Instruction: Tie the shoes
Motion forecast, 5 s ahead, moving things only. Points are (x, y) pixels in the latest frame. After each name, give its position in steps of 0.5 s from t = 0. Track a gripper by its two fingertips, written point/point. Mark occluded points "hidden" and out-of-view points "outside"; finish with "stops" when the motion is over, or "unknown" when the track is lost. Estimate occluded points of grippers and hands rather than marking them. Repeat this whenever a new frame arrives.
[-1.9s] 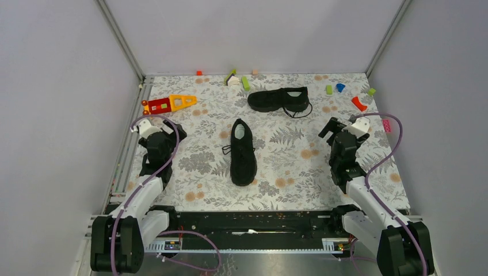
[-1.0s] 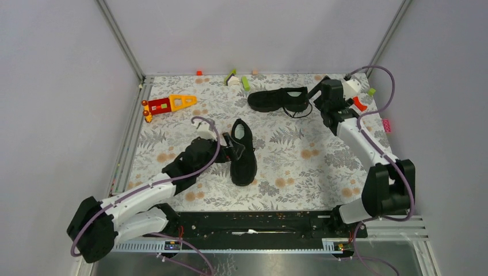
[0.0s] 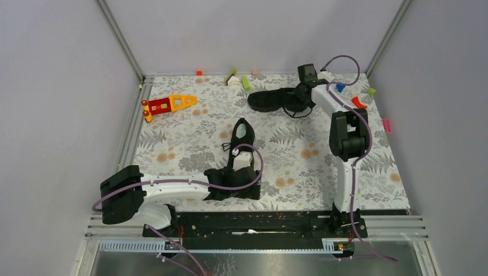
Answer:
black lace-up shoe: (241, 152) (243, 132) (245, 114) (248, 103) stops
black lace-up shoe: (279, 100) (289, 113) (294, 121) (290, 122) (289, 105) (289, 91) (290, 89) (298, 83) (289, 75) (284, 69) (291, 68)
robot's left gripper: (238, 188)/(259, 192) (233, 172)/(254, 172) (219, 134)/(238, 130) (223, 124)/(242, 120) (239, 153)/(254, 160) (263, 144)/(276, 159) (286, 135)/(301, 151) (295, 133)/(309, 148) (277, 135)/(293, 149) (285, 129)/(303, 142) (294, 121)/(307, 129)
robot's right gripper: (300, 94)/(310, 103) (316, 109)/(316, 109) (319, 100)/(319, 100) (314, 98)/(314, 98) (306, 75)/(306, 75) (314, 50)/(314, 50) (315, 58)/(315, 58) (321, 50)/(321, 50) (320, 44)/(320, 44) (306, 38)/(306, 38) (316, 33)/(316, 33)

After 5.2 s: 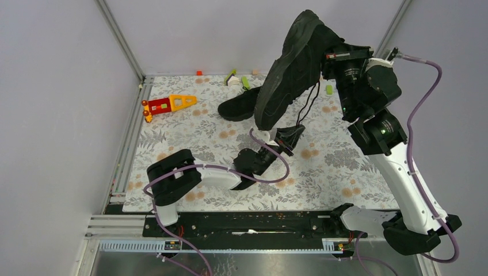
black lace-up shoe: (294, 68) (294, 82) (275, 127) (248, 156) stops
robot's left gripper: (304, 126)/(304, 126) (292, 159)/(292, 159) (277, 162)/(277, 162) (248, 157)/(248, 157) (244, 162)/(245, 162) (244, 156)/(244, 156) (236, 156)/(236, 156) (235, 158)/(235, 158) stops
robot's right gripper: (320, 33)/(320, 33) (324, 54)/(324, 54) (287, 97)/(287, 97) (247, 130)/(267, 130) (261, 132)/(278, 128) (265, 151)/(277, 151) (261, 160)/(269, 162) (246, 159)/(254, 160) (236, 155)/(247, 158) (256, 157)/(266, 159) (238, 171)/(249, 172)

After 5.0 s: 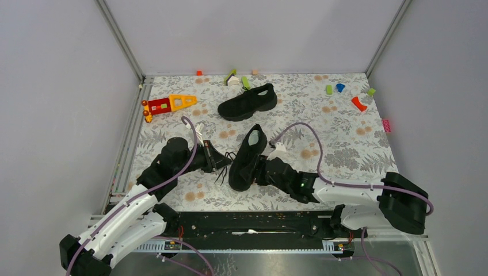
robot's left gripper: (232, 160)/(232, 160) (231, 161)/(231, 161) (231, 162)/(232, 162) (232, 162)/(233, 162) (228, 163)/(229, 163) (226, 164)/(231, 164) (238, 163)/(244, 163) (242, 163)/(247, 163) (248, 163)/(253, 162) (253, 167)/(256, 166) (254, 168)/(254, 168)
robot's right gripper: (240, 171)/(251, 173) (232, 159)/(243, 164) (231, 153)/(241, 161) (235, 160)/(236, 161) (256, 159)/(256, 159) (260, 158)/(260, 158) (252, 165)/(252, 165) (253, 160)/(253, 160) stops

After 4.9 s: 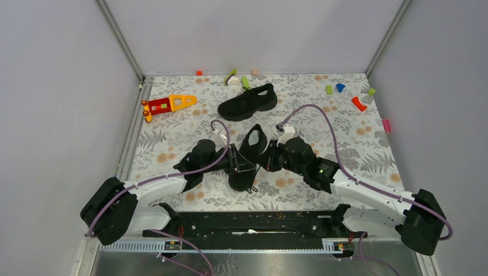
robot's left gripper: (253, 167)/(255, 166) (233, 157)/(233, 157) (204, 154)/(205, 154) (211, 159)/(212, 159) (221, 164)/(222, 164) (228, 164)/(229, 164) (234, 163)/(235, 163) (244, 162)/(245, 162) (253, 155)/(254, 155) (252, 151)/(253, 151) (248, 151)/(248, 151)
robot's right gripper: (255, 159)/(255, 159) (269, 161)/(269, 161) (288, 157)/(293, 156) (283, 161)/(297, 157) (288, 164)/(305, 161) (284, 165)/(299, 162) (285, 165)/(285, 165) (273, 158)/(273, 158) (260, 172)/(260, 172) (241, 174)/(241, 174) (241, 165)/(241, 165)

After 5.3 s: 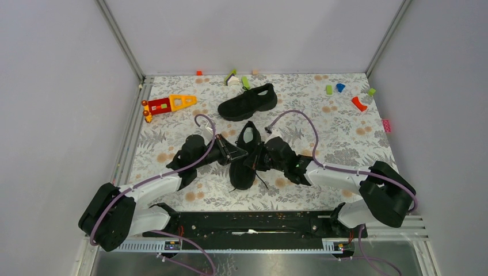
robot's left gripper: (247, 152)/(247, 152) (245, 158)/(245, 157) (242, 166)/(243, 166) (237, 169)/(237, 169) (236, 170)/(236, 170) (235, 167)/(235, 167) (235, 166)/(236, 166) (235, 166)/(236, 166) (236, 167)/(236, 166) (232, 167)/(236, 165) (224, 150)/(231, 150)
robot's right gripper: (244, 162)/(244, 162) (243, 159)/(246, 159) (246, 163)/(251, 164) (242, 156)/(246, 155) (241, 161)/(246, 158) (236, 163)/(241, 159) (240, 161)/(245, 157) (243, 160)/(243, 160) (248, 152)/(248, 152) stops

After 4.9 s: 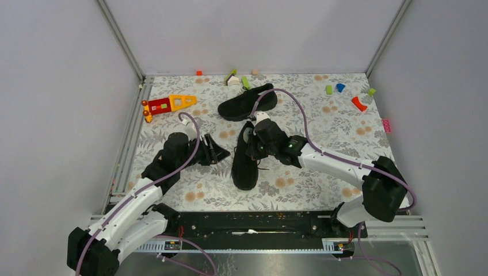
robot's left gripper: (223, 153)/(229, 152) (233, 149)/(240, 151) (237, 151)/(237, 151) (238, 144)/(238, 144) (239, 142)/(239, 142) (239, 143)/(239, 143) (233, 138)/(233, 138) (213, 134)/(213, 134) (190, 145)/(190, 145) (190, 149)/(190, 148) (199, 155)/(205, 151)
robot's right gripper: (247, 152)/(247, 152) (246, 152)/(246, 152) (245, 154)/(255, 151) (253, 168)/(264, 161) (253, 169)/(262, 158) (256, 166)/(257, 164) (262, 157)/(262, 157) (288, 144)/(288, 144) (316, 145)/(316, 145) (332, 148)/(332, 148) (299, 145)/(309, 146)

